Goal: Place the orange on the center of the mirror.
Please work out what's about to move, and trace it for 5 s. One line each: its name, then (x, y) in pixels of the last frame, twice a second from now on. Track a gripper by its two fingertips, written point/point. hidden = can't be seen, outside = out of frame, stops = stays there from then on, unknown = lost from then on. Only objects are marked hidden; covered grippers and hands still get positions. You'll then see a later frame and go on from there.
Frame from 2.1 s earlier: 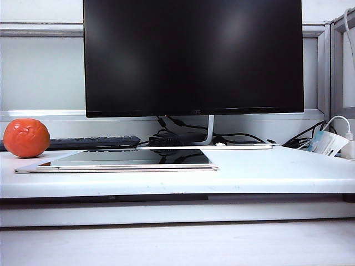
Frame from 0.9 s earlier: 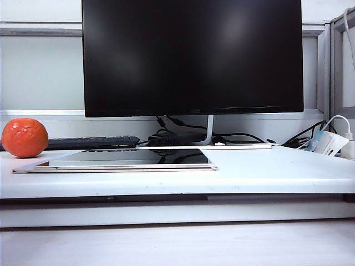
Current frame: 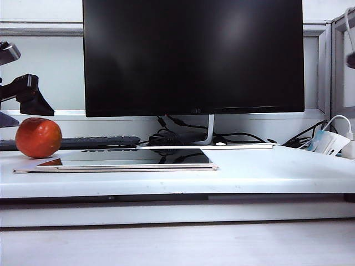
orange: (38, 138) (50, 136) (36, 139) (55, 129) (107, 102) (127, 124) (124, 134) (129, 133) stops
robot's left gripper: (21, 123)/(57, 114) (35, 132)/(70, 125) (29, 150)/(67, 147) (39, 144)/(72, 139) (113, 115)/(131, 103) (129, 133)/(156, 130) (127, 145)/(154, 144) (129, 150)/(160, 147) (136, 122)/(165, 114) (133, 78)/(162, 67) outside
robot's right gripper: (350, 64)/(350, 64) (342, 61)/(342, 61) stops

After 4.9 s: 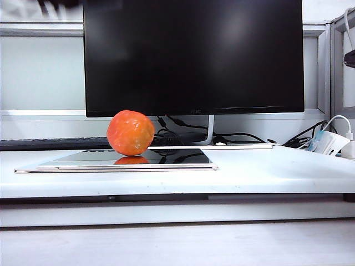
robot's right gripper: (343, 60)/(343, 60) (343, 60)/(343, 60) (343, 60)/(343, 60) (343, 60)/(343, 60) (344, 61)/(344, 61) (344, 61)/(344, 61) (344, 61)/(344, 61) (344, 61)/(344, 61) (344, 61)/(344, 61) outside outside

